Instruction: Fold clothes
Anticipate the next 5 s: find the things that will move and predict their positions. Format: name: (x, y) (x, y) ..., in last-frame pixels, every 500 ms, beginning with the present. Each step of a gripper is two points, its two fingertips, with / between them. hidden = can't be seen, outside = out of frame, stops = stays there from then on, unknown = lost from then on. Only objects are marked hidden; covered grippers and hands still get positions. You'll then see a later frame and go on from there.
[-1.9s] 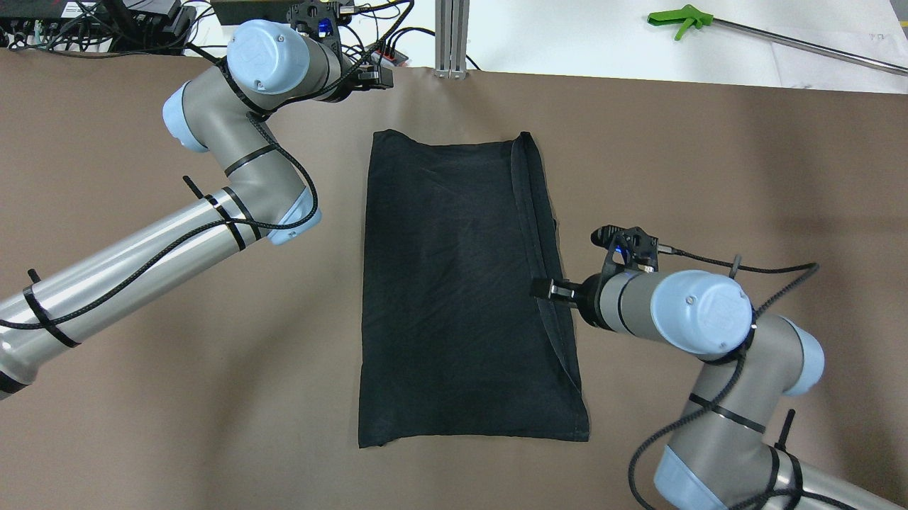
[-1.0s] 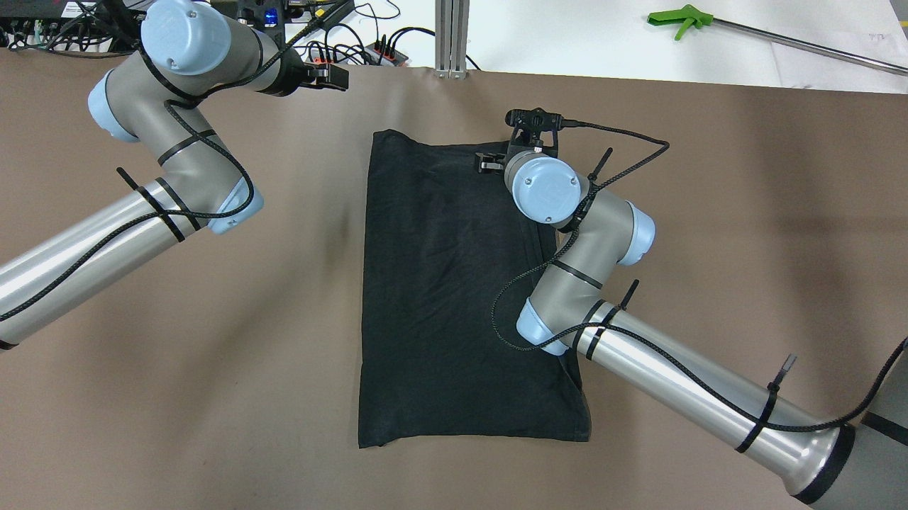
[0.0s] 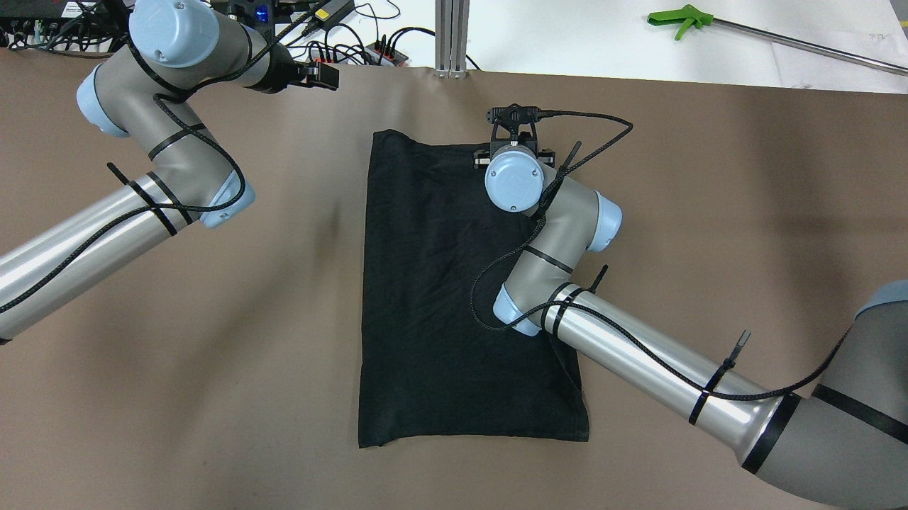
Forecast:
robot's right gripper: (496, 153)/(533, 153) (514, 151)/(518, 151) (519, 150)/(519, 150) (511, 143)/(527, 141) (513, 147)/(529, 146) (509, 145)/(522, 144) (507, 147)/(522, 146) (513, 149)/(516, 148) (519, 144)/(519, 144) (557, 140)/(557, 140) (567, 137)/(569, 137)

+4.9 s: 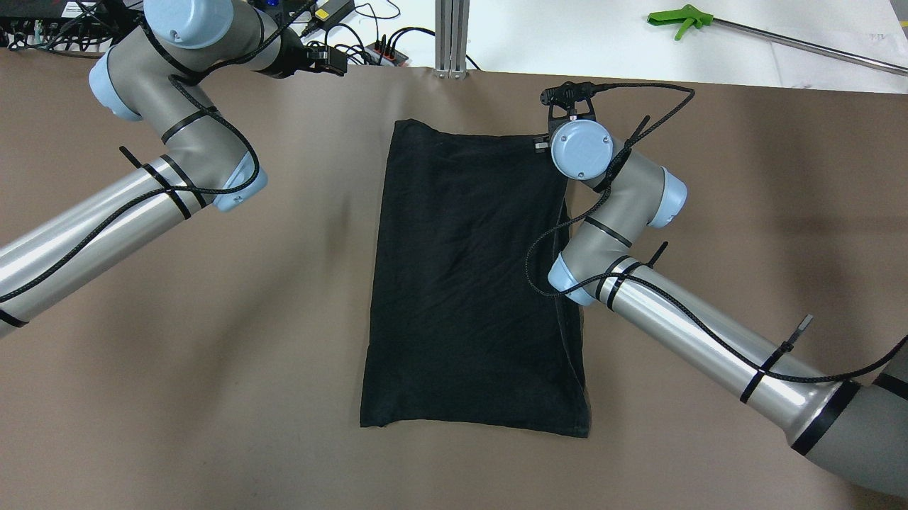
robot's left gripper: (295, 69)/(341, 70) (294, 69)/(340, 70) (294, 68)/(340, 70) (295, 68)/(341, 70) (299, 66)/(345, 67) (302, 65)/(348, 66) (304, 62)/(350, 63) (307, 57)/(353, 58) stops
robot's right gripper: (567, 138)/(567, 138) (540, 137)/(573, 134) (527, 143)/(571, 145) (538, 176)/(581, 177) (562, 197)/(605, 198) (577, 203)/(619, 203) (541, 175)/(584, 190) (499, 225)/(538, 244) (528, 268)/(565, 285) (539, 272)/(576, 290) (560, 277)/(596, 298)

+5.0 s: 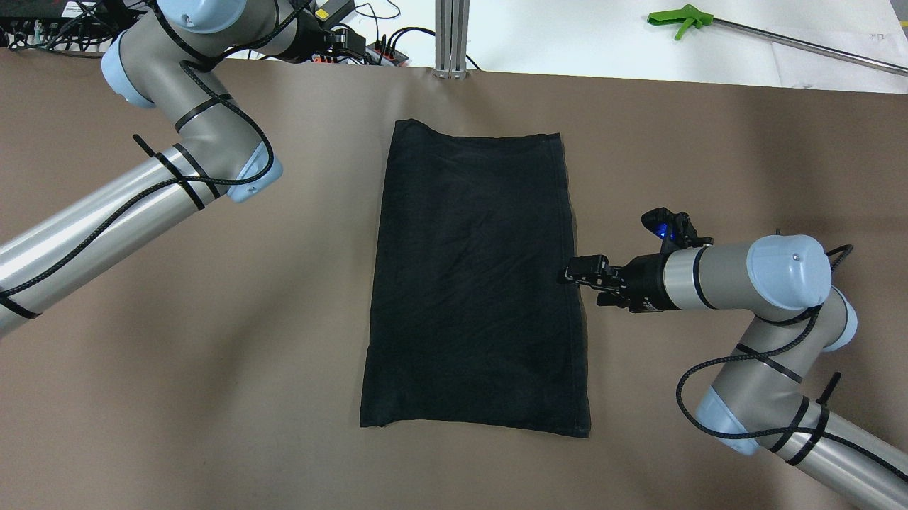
robot's left gripper: (312, 53)/(359, 54) (314, 52)/(361, 53) (312, 52)/(359, 53) (309, 52)/(356, 53) (305, 55)/(352, 57) (301, 60)/(348, 62) (309, 71)/(355, 68) (314, 133)/(357, 116) (315, 244)/(352, 222) (332, 319)/(369, 302) (351, 375)/(389, 360)
robot's right gripper: (560, 277)/(596, 298) (564, 312)/(596, 338) (545, 361)/(579, 384) (531, 386)/(567, 407) (506, 378)/(539, 396) (507, 374)/(513, 377) (510, 361)/(513, 363) (514, 349)/(517, 350) (511, 342)/(514, 344) stops

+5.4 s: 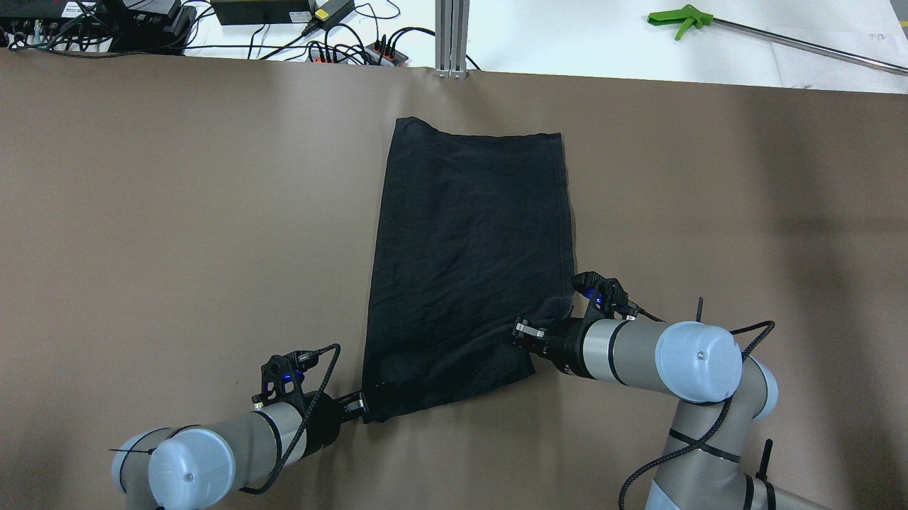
black garment: (468, 268) (468, 267) (468, 267) (466, 280) (461, 306) (462, 296) (463, 286) (464, 275) (470, 266) (477, 257) (479, 245)
robot's left gripper: (358, 399)/(396, 385) (357, 405)/(392, 393) (380, 408)/(391, 405) (375, 413)/(377, 412) (368, 417)/(369, 417) (388, 414)/(390, 414) (392, 334)/(393, 334) (393, 275)/(394, 275) (384, 251)/(385, 250) (391, 229)/(393, 229) (395, 203)/(396, 202)
robot's right gripper: (507, 337)/(510, 339) (508, 336)/(511, 338) (507, 335)/(510, 337) (508, 343)/(511, 344) (500, 410)/(504, 411) (488, 428)/(492, 430) (512, 353)/(515, 354) (505, 301)/(508, 303) (523, 265)/(526, 267) (521, 239)/(523, 241) (520, 209)/(522, 211)

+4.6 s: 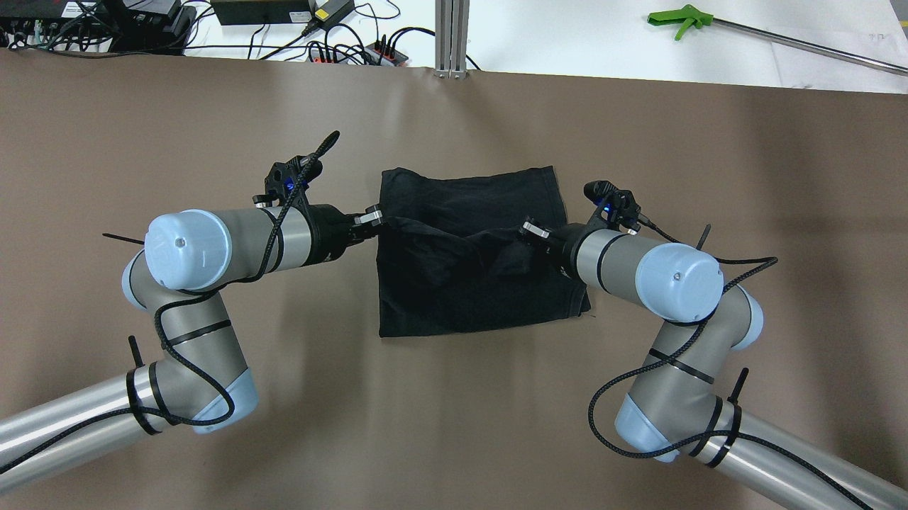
black garment: (478, 254) (479, 242) (480, 230) (481, 222) stops
robot's left gripper: (393, 224)/(395, 223) (394, 191)/(395, 190) (400, 169)/(401, 168) (401, 169)/(402, 169) (402, 168)/(403, 167) (395, 169)/(407, 163) (369, 155)/(407, 134) (333, 132)/(372, 114) (286, 109)/(326, 94) (260, 91)/(299, 77) (261, 92)/(301, 79)
robot's right gripper: (521, 232)/(524, 234) (521, 201)/(524, 203) (522, 185)/(525, 187) (529, 187)/(532, 189) (522, 178)/(549, 196) (523, 172)/(560, 196) (514, 169)/(551, 193) (496, 169)/(536, 191) (477, 176)/(521, 189) (488, 181)/(531, 189) (529, 165)/(572, 167)

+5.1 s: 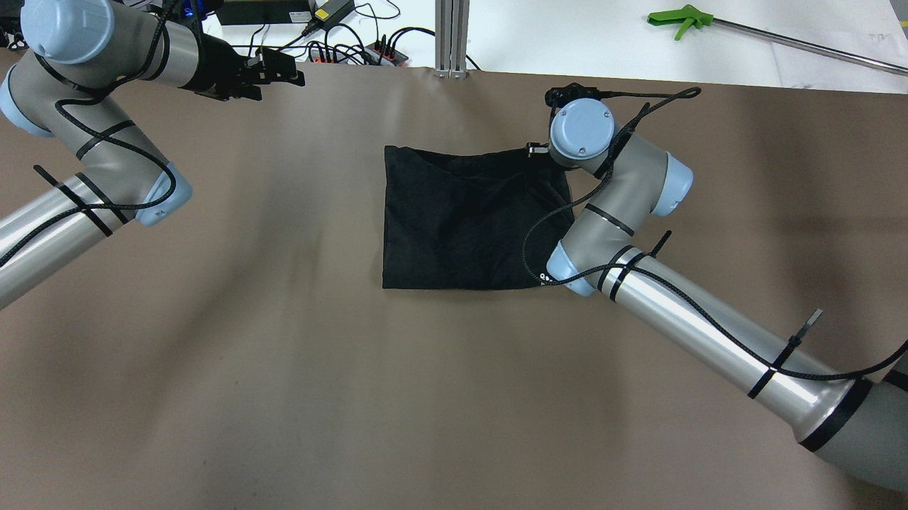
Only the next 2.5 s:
robot's left gripper: (263, 93)/(303, 80) (271, 98)/(311, 84) (243, 74)/(287, 66) (134, 4)/(187, 10) outside outside
robot's right gripper: (546, 156)/(590, 156) (620, 104)/(666, 95) (663, 92)/(711, 77) (815, 94)/(868, 63) outside outside

